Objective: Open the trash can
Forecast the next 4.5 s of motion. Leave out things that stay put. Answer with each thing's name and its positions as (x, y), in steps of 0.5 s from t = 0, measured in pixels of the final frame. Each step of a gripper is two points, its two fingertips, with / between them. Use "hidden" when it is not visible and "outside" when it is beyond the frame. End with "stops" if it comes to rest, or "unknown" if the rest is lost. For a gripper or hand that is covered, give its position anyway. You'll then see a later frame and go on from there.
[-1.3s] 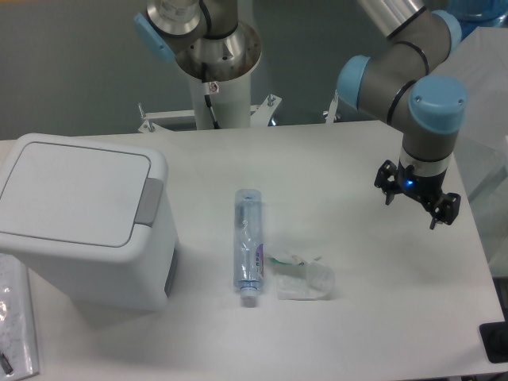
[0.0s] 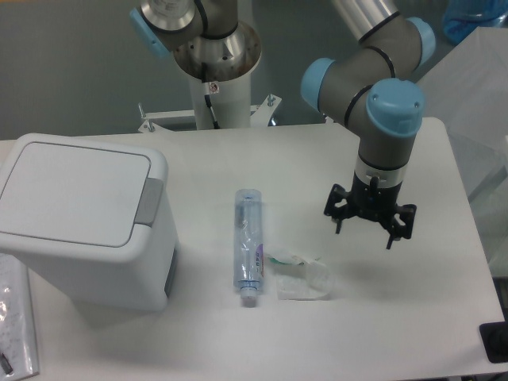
white trash can lid: (75, 193) (75, 193) (75, 193) (75, 193) (75, 193) (66, 187) (40, 170) (19, 160) (14, 161) (14, 161)
gripper: (391, 244)/(344, 230) (352, 257)/(303, 240) (299, 252)/(245, 232) (245, 228)/(190, 205) (217, 223)/(161, 198) (204, 227)/(151, 201) (205, 228)/(152, 203) (206, 229)/(152, 204) (246, 224)/(187, 201) (349, 237)/(295, 219)

